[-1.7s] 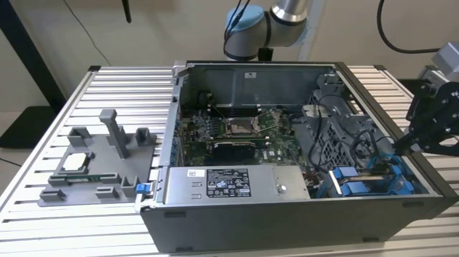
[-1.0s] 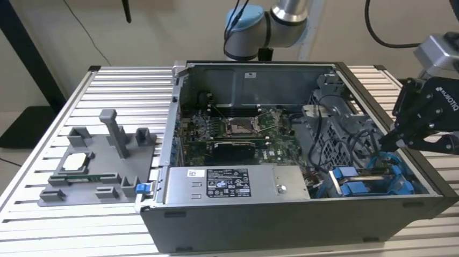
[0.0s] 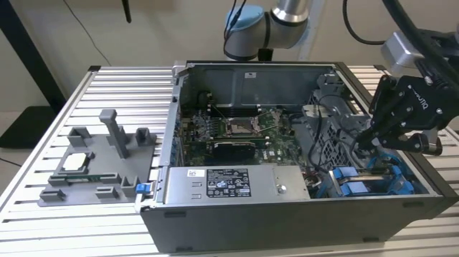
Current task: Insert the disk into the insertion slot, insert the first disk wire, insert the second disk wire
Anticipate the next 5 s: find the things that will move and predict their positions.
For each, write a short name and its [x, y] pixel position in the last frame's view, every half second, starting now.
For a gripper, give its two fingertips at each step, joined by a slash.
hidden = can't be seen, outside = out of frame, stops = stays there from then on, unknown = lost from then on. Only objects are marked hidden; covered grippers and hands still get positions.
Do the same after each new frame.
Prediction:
gripper: [367, 145]/[367, 145] [367, 148]/[367, 148] [368, 151]/[368, 151] [370, 153]/[370, 153] [370, 153]/[370, 153] [373, 158]/[373, 158] [372, 159]/[372, 159] [374, 160]/[374, 160] [372, 163]/[372, 163] stops

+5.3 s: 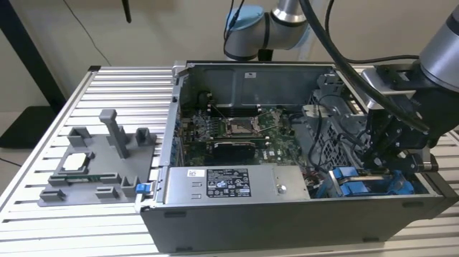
gripper: [372, 164]/[372, 164] [373, 164]/[373, 164] [374, 165]/[374, 165] [373, 165]/[373, 165] [372, 166]/[372, 166] [370, 163]/[375, 171] [367, 138]/[391, 185] [370, 135]/[395, 182] [372, 131]/[398, 178] [375, 127]/[402, 174] [378, 123]/[406, 170]

